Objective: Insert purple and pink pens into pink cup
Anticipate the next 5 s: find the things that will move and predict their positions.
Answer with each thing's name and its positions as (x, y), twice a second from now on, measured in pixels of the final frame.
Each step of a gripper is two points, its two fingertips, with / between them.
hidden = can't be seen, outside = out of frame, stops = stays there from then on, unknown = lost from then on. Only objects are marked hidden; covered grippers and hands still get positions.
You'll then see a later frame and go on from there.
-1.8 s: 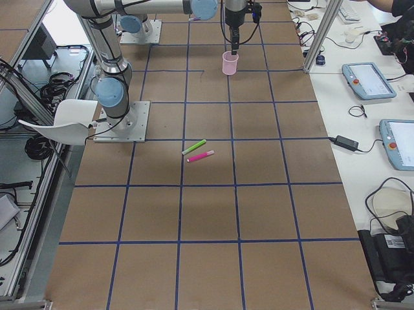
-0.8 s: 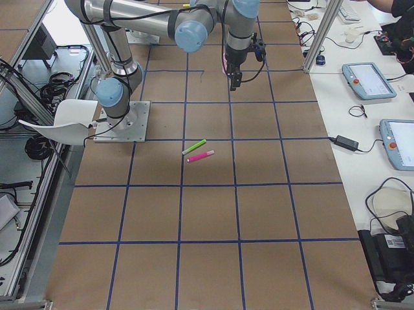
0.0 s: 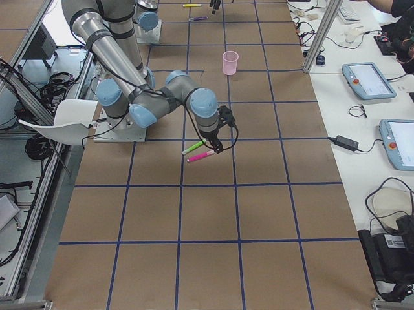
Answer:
pink pen: (201, 156) (201, 156) (201, 156) (201, 156) (201, 156) (201, 156) (203, 152) (217, 133) (231, 114) (233, 84) (235, 54)
purple pen: (198, 19) (198, 19) (198, 19) (198, 19) (198, 19) (198, 19) (199, 18) (202, 13) (206, 8) hidden hidden
robot's left gripper: (208, 6)/(210, 12) (203, 9)/(206, 16) (203, 12)/(204, 16) (203, 13)/(204, 17) (202, 14)/(203, 17) (202, 16)/(202, 18) (203, 15)/(203, 16) (208, 9)/(208, 10) (210, 5)/(211, 6) (212, 2)/(213, 4) (214, 1)/(214, 2)
robot's right gripper: (206, 135)/(217, 151) (197, 142)/(207, 157) (193, 146)/(203, 159) (192, 151)/(200, 163) (192, 156)/(198, 165) (192, 156)/(197, 163) (194, 159)/(196, 161) (204, 156)/(206, 159) (225, 118)/(228, 120) (232, 75)/(235, 77) (235, 56)/(239, 56)

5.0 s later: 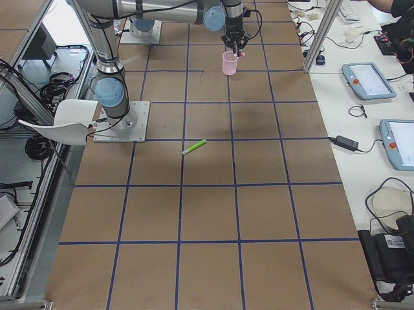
pink pen: (235, 54) (233, 58) (230, 62) stops
purple pen: hidden hidden hidden hidden hidden hidden hidden (235, 44) (235, 46) (234, 50) (233, 54)
robot's left gripper: (214, 1)/(214, 2) outside outside outside outside (238, 2)/(238, 3) (242, 13)/(243, 14) (240, 30)/(241, 31) (239, 36)/(241, 37) (239, 41)/(240, 42) (239, 42)/(240, 44)
robot's right gripper: (235, 56)/(239, 56) (232, 49)/(235, 49) (227, 52)/(230, 53) (226, 49)/(238, 51) (237, 42)/(253, 46) (235, 44)/(243, 56) (226, 47)/(228, 60) (227, 42)/(228, 56) stops

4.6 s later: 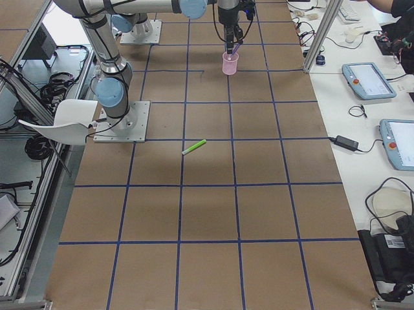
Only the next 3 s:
purple pen: (234, 51) (233, 54) (232, 57) stops
robot's left gripper: (239, 41)/(241, 42) (239, 42)/(240, 44) (240, 32)/(246, 36) (241, 8)/(246, 13) outside outside outside

